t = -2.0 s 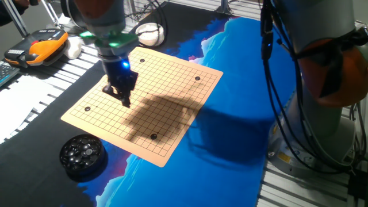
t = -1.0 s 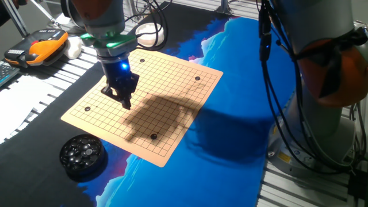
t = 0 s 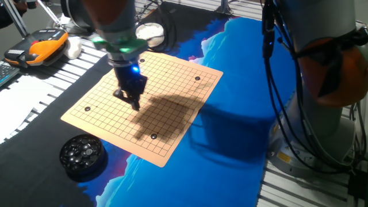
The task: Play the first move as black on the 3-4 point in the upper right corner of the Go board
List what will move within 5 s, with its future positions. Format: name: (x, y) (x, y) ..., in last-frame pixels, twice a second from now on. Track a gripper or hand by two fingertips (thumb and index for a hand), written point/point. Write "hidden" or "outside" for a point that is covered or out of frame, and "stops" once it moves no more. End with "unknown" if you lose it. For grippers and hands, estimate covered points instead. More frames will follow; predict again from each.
black Go stone: (136, 109) (140, 113) (142, 116) (142, 117) (143, 118) (146, 124) (149, 131) (151, 137) (152, 140) (152, 143) (153, 145)
gripper: (134, 108)/(135, 107) (140, 112)/(141, 111) (141, 115)/(142, 115) (141, 116)/(142, 115) (141, 116)/(142, 115) (146, 122)/(147, 121) (148, 131)/(149, 130) (149, 137)/(150, 136) (149, 140)/(150, 139) (150, 142)/(151, 141) (151, 143)/(152, 143)

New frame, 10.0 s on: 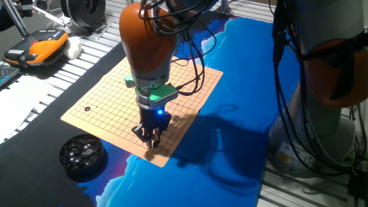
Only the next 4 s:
human hand: (27, 15)/(33, 7) (27, 15)/(33, 7) (27, 15)/(33, 7) (27, 15)/(33, 7) (27, 15)/(33, 7) (27, 15)/(32, 7) (26, 14)/(32, 7) (25, 11)/(30, 5) (22, 7)/(26, 2)
gripper: (149, 146)/(156, 142) (149, 146)/(156, 142) (149, 146)/(156, 142) (149, 145)/(156, 141) (149, 146)/(156, 141) (149, 145)/(156, 141) (148, 145)/(155, 140) (147, 139)/(154, 134) (150, 127)/(150, 127)

